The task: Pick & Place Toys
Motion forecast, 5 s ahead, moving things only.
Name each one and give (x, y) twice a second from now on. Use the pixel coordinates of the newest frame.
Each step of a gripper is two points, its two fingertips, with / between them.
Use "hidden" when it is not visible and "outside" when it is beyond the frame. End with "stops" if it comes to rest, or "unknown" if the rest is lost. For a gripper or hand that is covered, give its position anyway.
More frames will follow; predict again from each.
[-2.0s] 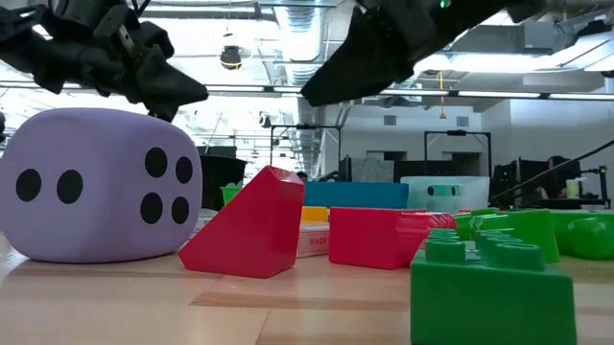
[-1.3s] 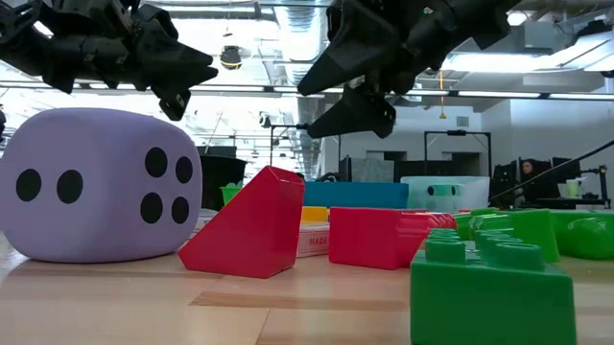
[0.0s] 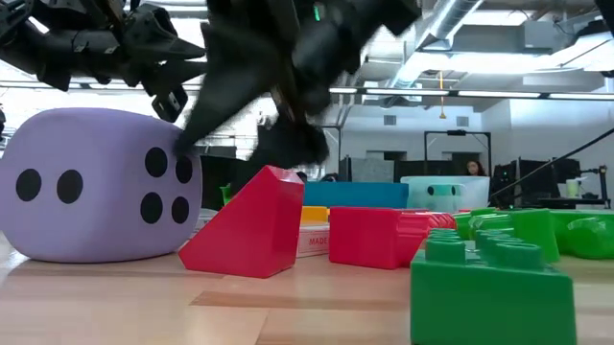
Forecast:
purple foam die: (101, 185) (101, 185) (101, 185) (101, 185) (101, 185) (101, 185) (101, 185) (58, 182) (40, 180) stops
red wedge block: (251, 228) (251, 228) (251, 228) (251, 228) (251, 228) (251, 228) (251, 228) (235, 236) (228, 239) stops
flat white box: (269, 238) (269, 238) (269, 238) (269, 238) (269, 238) (269, 238) (269, 238) (153, 245) (107, 247) stops
robot's left gripper: (210, 68)/(206, 56) (210, 69)/(205, 58) (210, 67)/(206, 56) (210, 67)/(206, 56) (210, 67)/(206, 56) (210, 67)/(206, 56) (210, 68)/(206, 56) (210, 68)/(206, 56) (214, 81)/(210, 70) (215, 89)/(212, 80) (215, 120)/(214, 117)
robot's right gripper: (181, 150)/(226, 192) (250, 191)/(293, 204) (248, 193)/(296, 207) (259, 198)/(306, 211) (267, 201)/(317, 216) (272, 204)/(323, 218) (286, 234)/(338, 250) (173, 138)/(222, 202) (210, 192)/(225, 201) (219, 195)/(243, 205) (264, 219)/(287, 218)

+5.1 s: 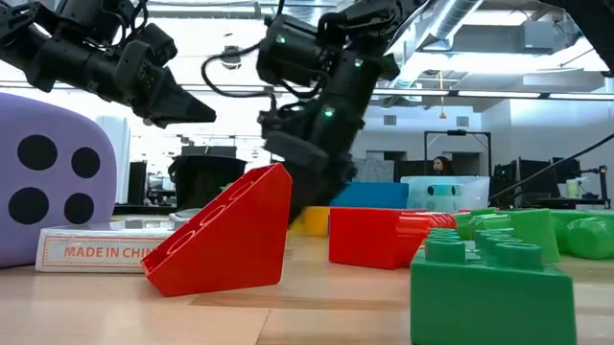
small yellow block: (313, 220) (325, 220) (337, 220) (346, 218) (349, 213) (346, 203) (323, 173) (299, 144) (278, 122) (267, 132) (258, 148)
robot's left gripper: (216, 118)/(215, 115) (216, 117)/(216, 113) (215, 118)/(215, 113) (213, 124)/(212, 120) (212, 126)/(211, 122) (216, 119)/(216, 115) (216, 119)/(217, 115) (221, 106)/(221, 101) (223, 97)/(224, 93) (194, 89)/(193, 84) (176, 87)/(174, 81)
robot's right gripper: (285, 226)/(305, 222) (319, 146)/(319, 147) (352, 184)/(337, 181) (351, 231)/(338, 221) (343, 225)/(341, 220) (336, 209)/(340, 202) (328, 139)/(334, 137) (315, 77)/(325, 75) (257, 121)/(266, 121) (253, 133)/(262, 134) (249, 135)/(260, 137)

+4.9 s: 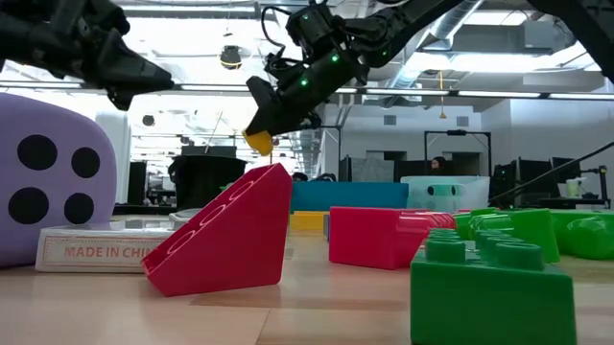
robot's left gripper: (175, 87)/(173, 82) (176, 88)/(174, 82) (184, 91)/(183, 85) (198, 68)/(197, 62) (203, 69)/(203, 62) (216, 67)/(216, 60) (224, 110)/(225, 103) (231, 111)/(232, 103) (236, 90)/(236, 81) (237, 79)/(237, 69) (238, 81)/(238, 72)
robot's right gripper: (250, 134)/(259, 136) (245, 138)/(270, 145) (278, 74)/(297, 84) (382, 85)/(402, 80) (421, 96)/(440, 107) (406, 91)/(415, 114) (393, 106)/(409, 129) (387, 120)/(406, 153) (445, 125)/(467, 159) (471, 121)/(491, 162) (483, 147)/(507, 187)

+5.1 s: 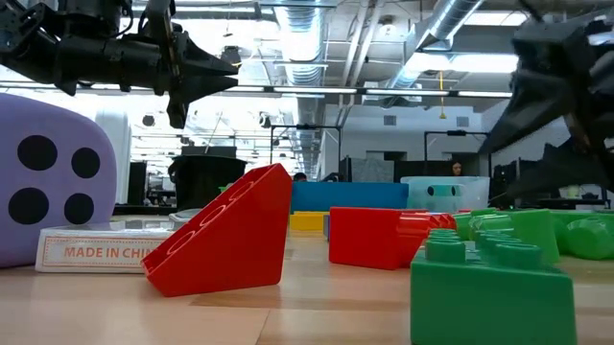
long light green block: (472, 224) (462, 224) (454, 224) (445, 224) (459, 224) (458, 224) (457, 224) (455, 224) (453, 224) stops
robot's right gripper: (481, 159)/(506, 196) (457, 204)/(487, 236) (437, 193)/(467, 225) (444, 205)/(457, 219) (447, 208)/(447, 208) (446, 208)/(447, 209) (445, 207)/(448, 209) (443, 204)/(450, 212) (435, 194)/(442, 202) (438, 199)/(445, 207) (449, 208)/(455, 217)

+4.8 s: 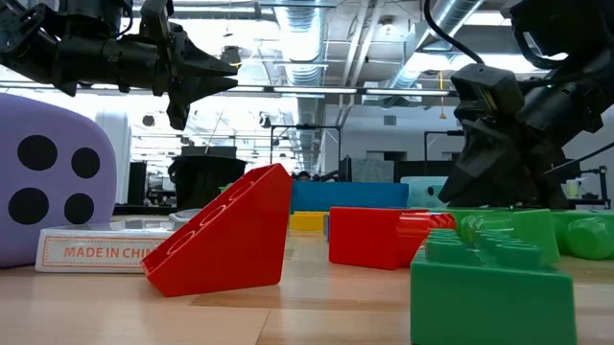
long light green block: (450, 224) (449, 223) (437, 207) (400, 134) (370, 109) (346, 118) (326, 95) (306, 65) (296, 56) (270, 58) (236, 68)
robot's left gripper: (237, 82)/(237, 72) (237, 82)/(237, 72) (237, 82)/(237, 72) (236, 84)/(236, 74) (226, 86)/(224, 75) (225, 27)/(219, 16) (237, 71)/(238, 65) (238, 72)/(239, 55) (240, 67)/(235, 34) (249, 50)/(241, 15) (258, 53)/(252, 18)
robot's right gripper: (442, 202)/(449, 211) (451, 209)/(456, 216) (441, 201)/(441, 202) (385, 109)/(385, 109) (381, 107)/(381, 107) (347, 111)/(347, 111) (328, 87)/(328, 87) (315, 60)/(315, 60) (307, 41)/(307, 41) (287, 41)/(287, 41) (252, 75)/(252, 75)

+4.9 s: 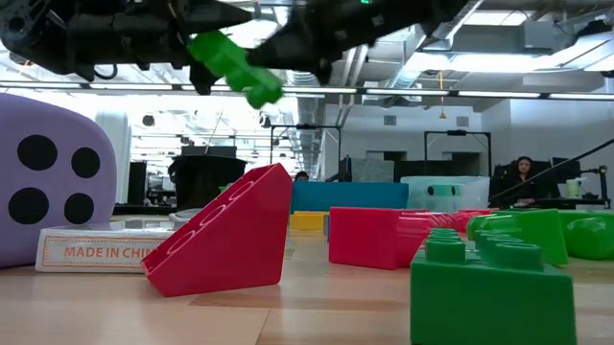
long light green block: (235, 69) (240, 65) (240, 59) (240, 53) (241, 53) (240, 63) (241, 82) (244, 112) (253, 147) (237, 186) (238, 188)
robot's left gripper: (258, 52)/(252, 17) (255, 53)/(250, 22) (255, 52)/(250, 23) (255, 53)/(251, 27) (254, 46)/(252, 33) (254, 50)/(253, 39) (250, 70)/(254, 65) (249, 108)/(253, 103) (270, 131)/(278, 127) (261, 121)/(274, 112) (252, 58)/(246, 25)
robot's right gripper: (249, 62)/(249, 62) (255, 64)/(255, 64) (249, 50)/(249, 50) (247, 44)/(247, 44) (250, 47)/(250, 47) (244, 38)/(252, 44) (276, 68)/(298, 68) (307, 84)/(330, 87) (319, 82)/(343, 87) stops

